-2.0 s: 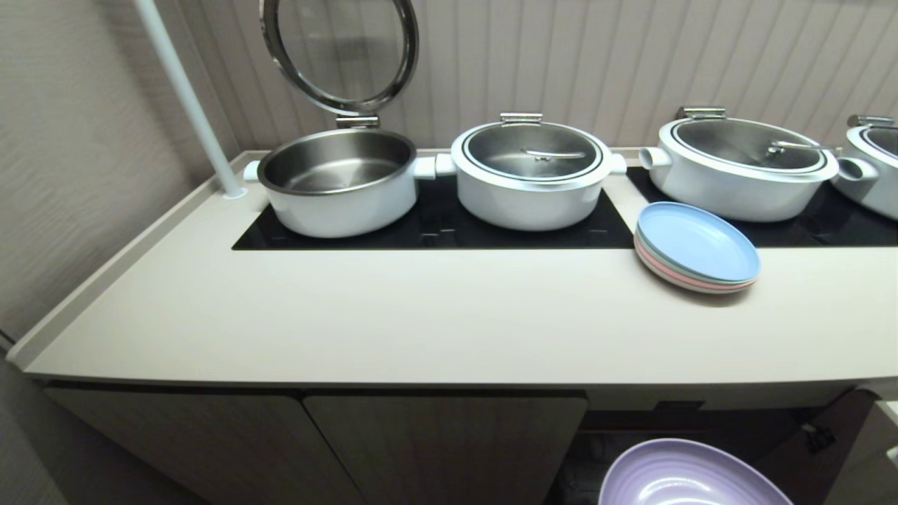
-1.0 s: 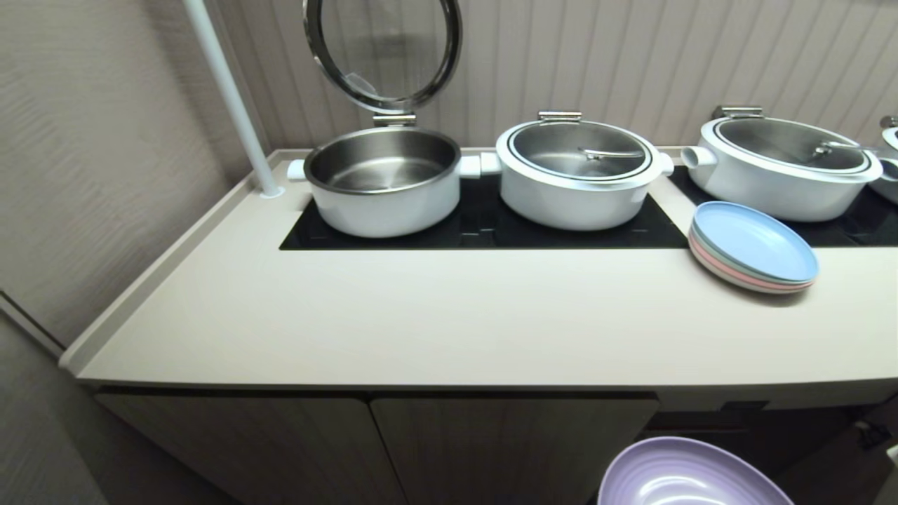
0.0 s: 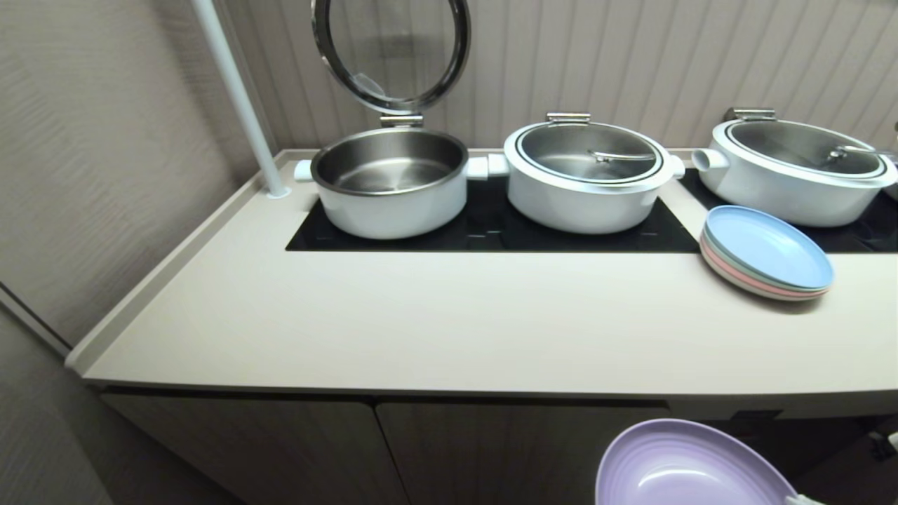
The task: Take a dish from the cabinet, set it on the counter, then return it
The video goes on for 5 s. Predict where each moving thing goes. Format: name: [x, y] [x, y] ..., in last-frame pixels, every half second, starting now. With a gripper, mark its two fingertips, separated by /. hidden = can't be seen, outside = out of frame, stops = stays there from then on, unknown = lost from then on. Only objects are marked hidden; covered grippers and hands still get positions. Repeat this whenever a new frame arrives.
purple plate: [696, 481] [699, 469] [677, 408] [624, 348] [571, 311] [548, 299] [540, 299] stops
robot's right gripper: outside [781, 465]/[785, 465] [750, 386]/[754, 386] [677, 320]/[681, 320] [628, 299]/[632, 300] [606, 293]/[609, 294] [596, 297]/[599, 298] [595, 298]/[598, 299] [583, 296]/[605, 301] [576, 289]/[621, 299] [578, 267]/[633, 271]

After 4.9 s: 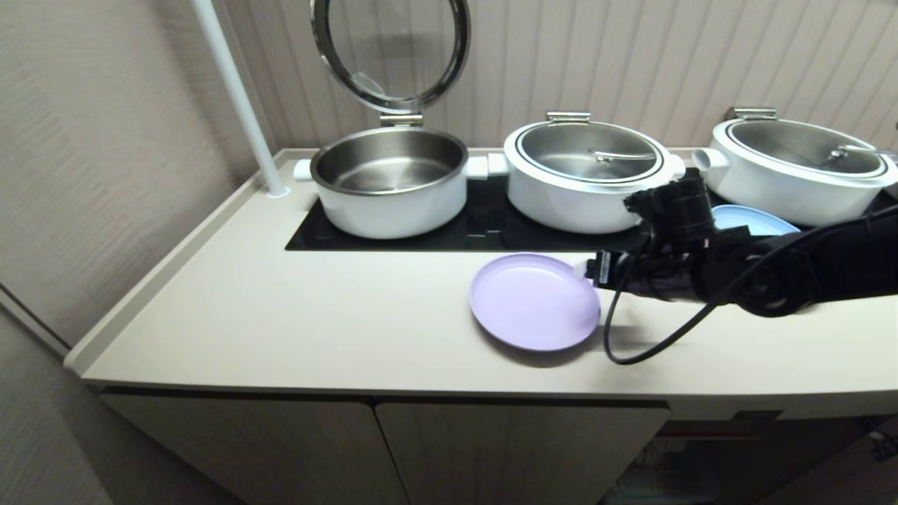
robot's right gripper: [578, 273]/[631, 280] [581, 266]/[640, 264] [618, 251]/[631, 251] [694, 277]/[697, 276] [823, 404]/[826, 403] outside outside stops

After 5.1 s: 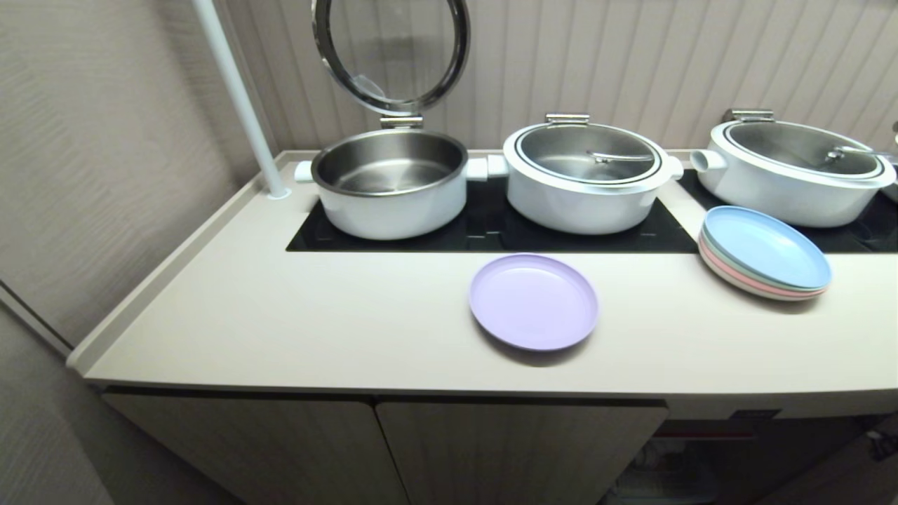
robot's right gripper: outside outside outside [889, 452]/[892, 452] [838, 393]/[841, 393] [806, 414]/[808, 413] [769, 380]/[771, 379] [713, 327]/[715, 326] [650, 291]/[652, 291] [623, 308]/[626, 308] [607, 317]/[633, 315]

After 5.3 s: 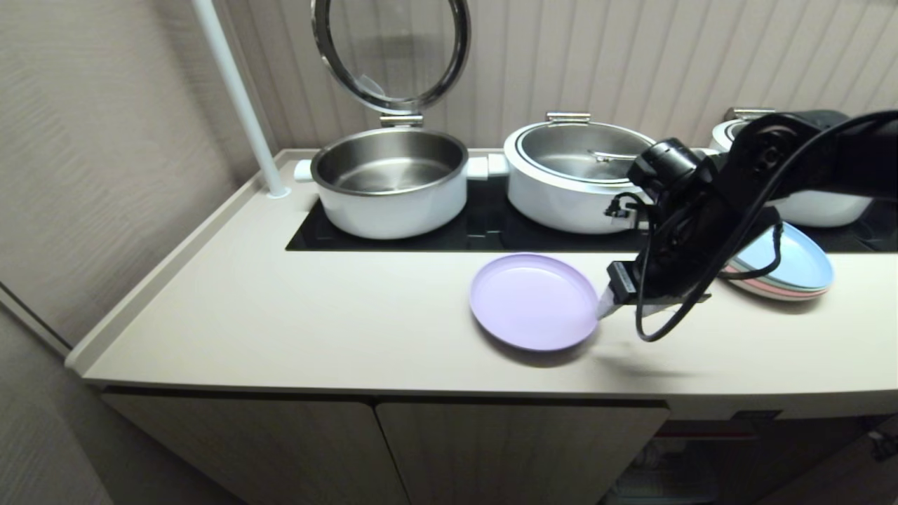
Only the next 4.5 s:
robot's right gripper: [602, 319]/[643, 315] [579, 313]/[634, 309] [561, 322]/[622, 322] [554, 315]/[616, 315] [554, 313]/[614, 309] [560, 313]/[608, 310] [582, 309]/[588, 309] [584, 309]/[590, 309] [586, 307]/[590, 308] [590, 302]/[594, 303]

